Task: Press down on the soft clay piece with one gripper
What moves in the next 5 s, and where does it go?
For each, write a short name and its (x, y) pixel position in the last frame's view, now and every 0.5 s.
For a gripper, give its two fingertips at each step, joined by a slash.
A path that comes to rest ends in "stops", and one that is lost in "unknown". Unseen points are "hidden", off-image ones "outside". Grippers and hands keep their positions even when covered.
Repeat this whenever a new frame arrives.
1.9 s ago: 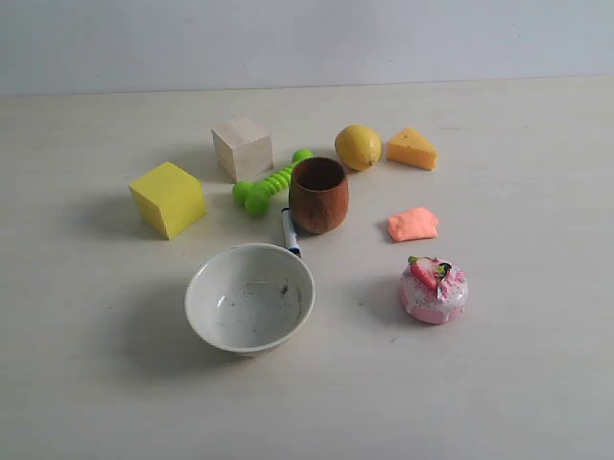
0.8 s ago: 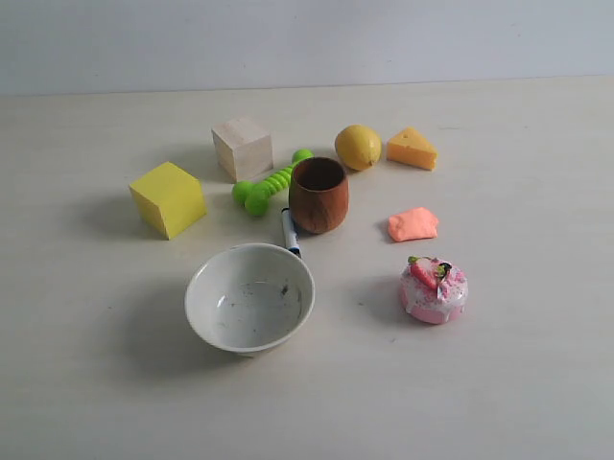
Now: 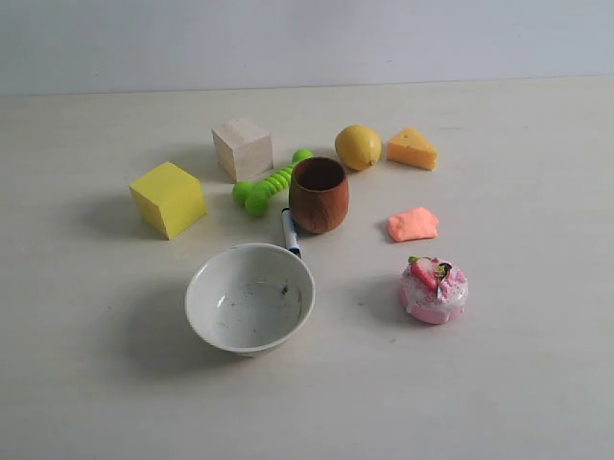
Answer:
robot's right gripper: outside outside outside (503, 67)/(504, 67) (457, 70)/(458, 70) (446, 98)/(447, 98) (415, 161)/(415, 161) (428, 197)/(428, 197) (417, 210)/(417, 210) (413, 220)/(413, 220) (412, 230)/(412, 230)

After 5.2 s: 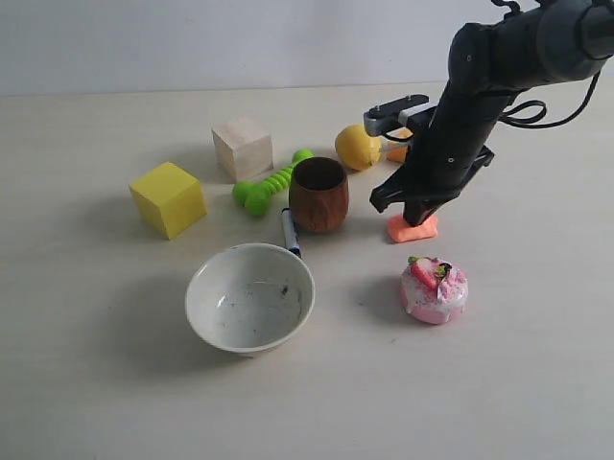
salmon-pink clay piece: (413, 226) (413, 226) (412, 227) (411, 228) (411, 229) (410, 231) (409, 233) (409, 236) (402, 225) (398, 221) (397, 216)
robot's right gripper: (411, 232)/(412, 232) (412, 237)/(413, 237) (405, 240)/(416, 236) (398, 236)/(416, 230) (391, 235)/(416, 228) (391, 235)/(416, 228) (393, 238)/(414, 232) (394, 235)/(412, 230) (389, 223)/(406, 219) (392, 219)/(402, 216) (394, 208)/(398, 207)

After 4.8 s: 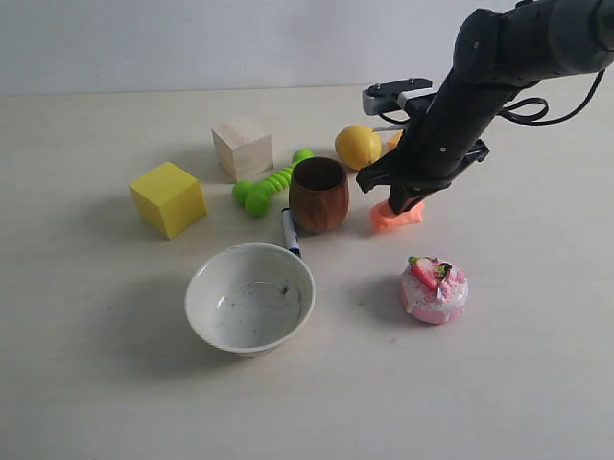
robot's right gripper: (393, 208)/(399, 207) (394, 204)/(398, 203) (414, 73)/(415, 73) outside outside outside outside outside outside stops

